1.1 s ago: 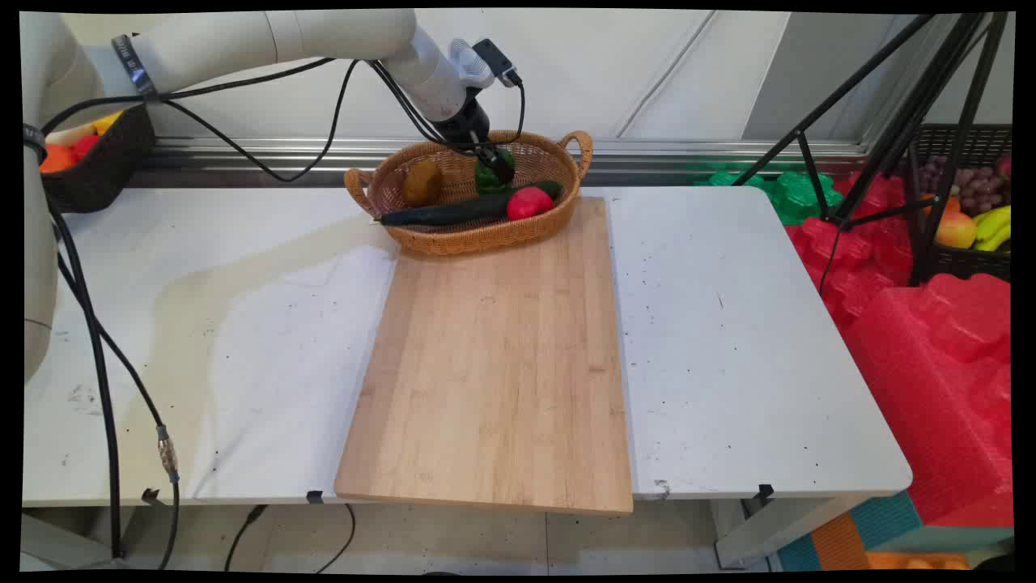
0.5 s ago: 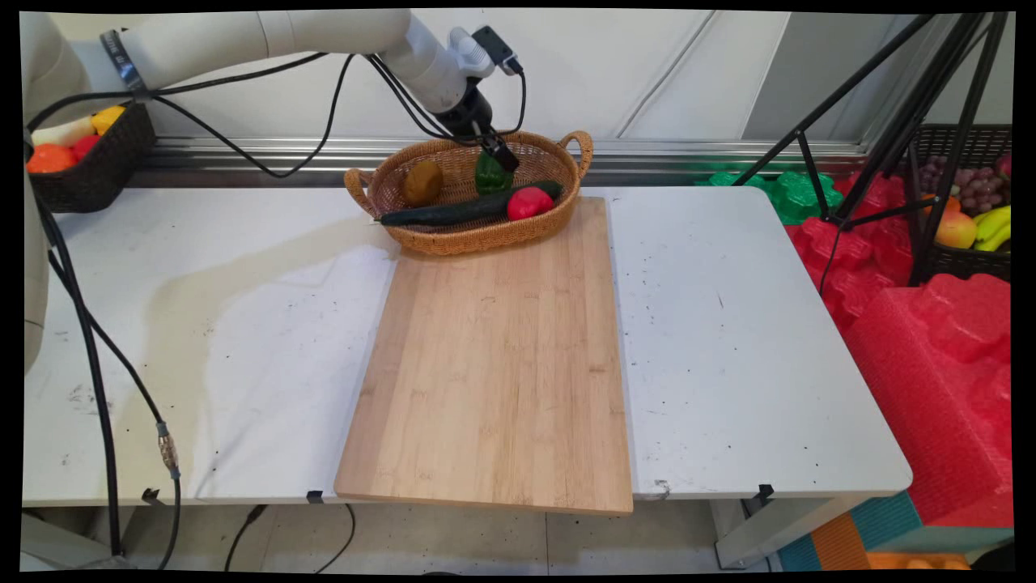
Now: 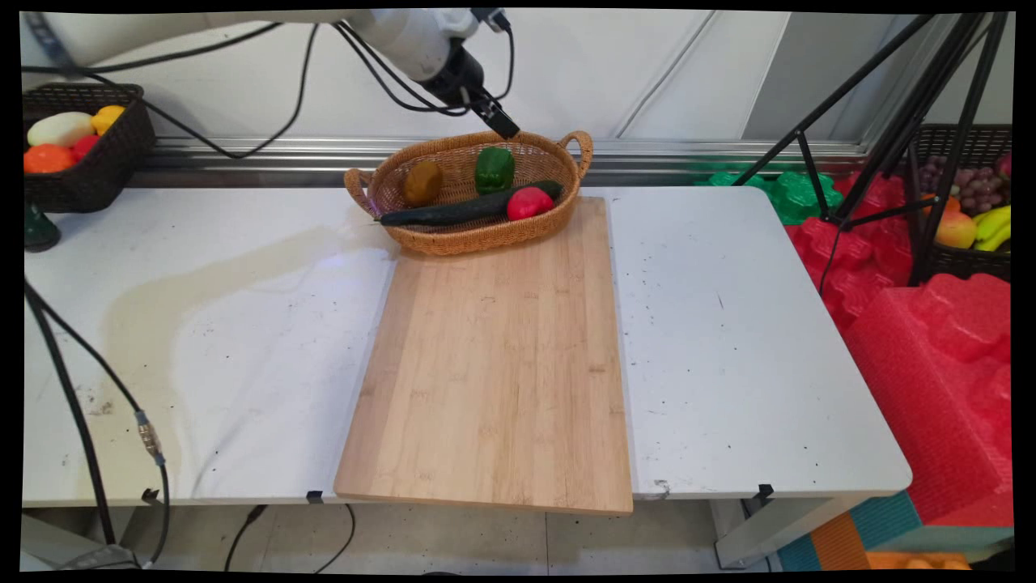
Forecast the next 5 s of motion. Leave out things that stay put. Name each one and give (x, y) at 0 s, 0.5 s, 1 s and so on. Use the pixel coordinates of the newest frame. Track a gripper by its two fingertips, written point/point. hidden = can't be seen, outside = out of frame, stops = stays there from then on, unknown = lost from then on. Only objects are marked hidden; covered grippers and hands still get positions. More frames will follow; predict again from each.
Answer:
brown kiwi: (422, 183) (422, 183) (422, 183) (422, 183) (422, 183) (422, 183) (421, 186) (419, 188) (422, 185) (427, 158) (446, 163)
black robot gripper: (507, 139)/(516, 130) (475, 136)/(486, 126) (446, 145)/(457, 135) (421, 155)/(432, 147) (424, 166)/(435, 157) (436, 178)/(446, 168) (440, 193)/(450, 181) (443, 199)/(451, 187) (437, 189)/(445, 177) (442, 164)/(451, 151) (455, 175)/(464, 156)

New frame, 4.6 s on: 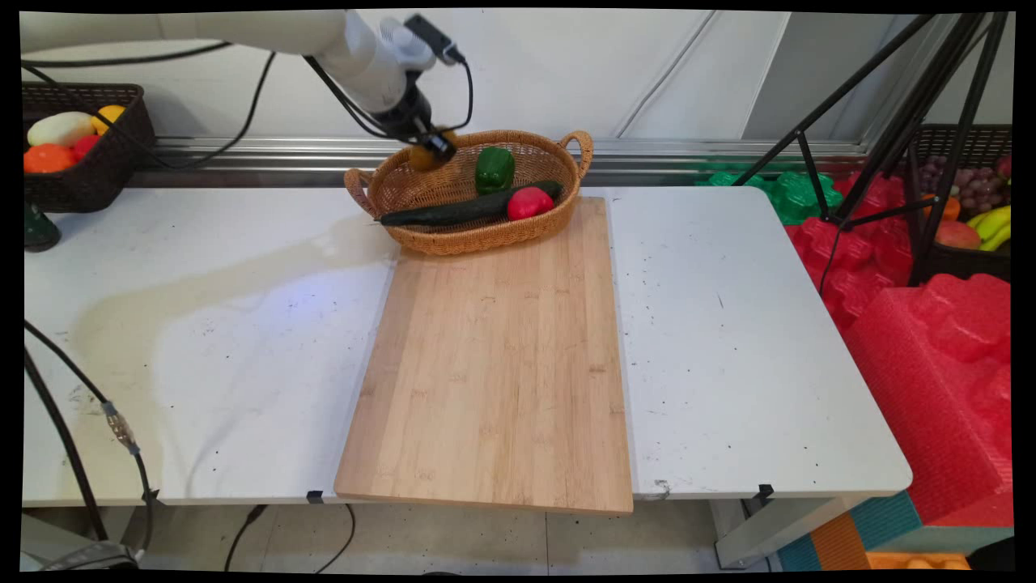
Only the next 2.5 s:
brown kiwi: (427, 152) (451, 166) (475, 180) (494, 199) (495, 239) (500, 267)
black robot gripper: (444, 159)/(452, 146) (458, 179)/(467, 159) (472, 199)/(482, 172) (484, 223)/(494, 191) (485, 261)/(495, 229) (489, 287)/(497, 256)

